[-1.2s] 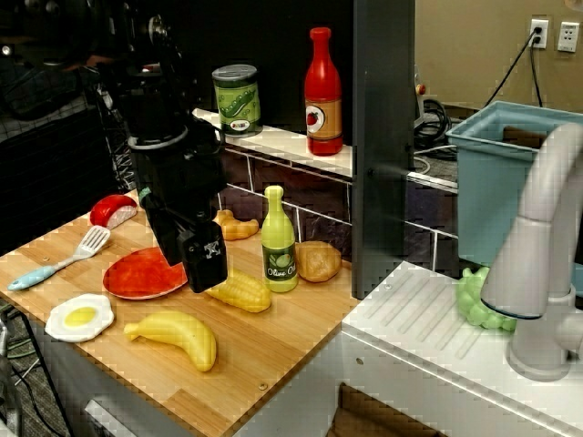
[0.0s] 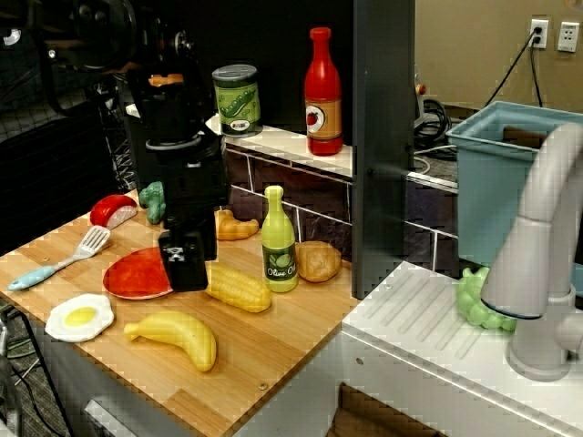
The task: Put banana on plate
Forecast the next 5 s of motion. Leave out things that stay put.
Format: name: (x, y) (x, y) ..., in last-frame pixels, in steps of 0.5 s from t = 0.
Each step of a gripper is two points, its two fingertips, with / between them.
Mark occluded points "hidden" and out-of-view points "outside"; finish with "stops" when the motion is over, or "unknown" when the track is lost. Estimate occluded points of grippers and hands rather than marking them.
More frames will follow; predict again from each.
yellow toy banana: (177, 336) (177, 336) (177, 336) (177, 336) (177, 334) (178, 331) (179, 329) (177, 317) (164, 266) (151, 226) (143, 244)
black robot gripper: (189, 288)/(206, 258) (173, 292)/(196, 262) (156, 297)/(187, 267) (153, 306)/(184, 273) (162, 318)/(190, 285) (174, 330)/(198, 299) (186, 342)/(206, 312) (188, 336)/(207, 307) (175, 282)/(191, 256) (162, 240)/(178, 216) (151, 246)/(168, 223)

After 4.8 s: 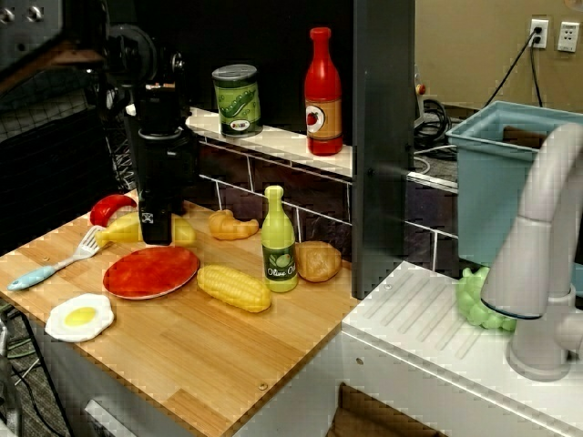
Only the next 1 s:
yellow toy banana: (147, 229) (140, 259) (141, 266)
black robot gripper: (158, 243)/(173, 218) (145, 249)/(163, 228) (145, 249)/(163, 228)

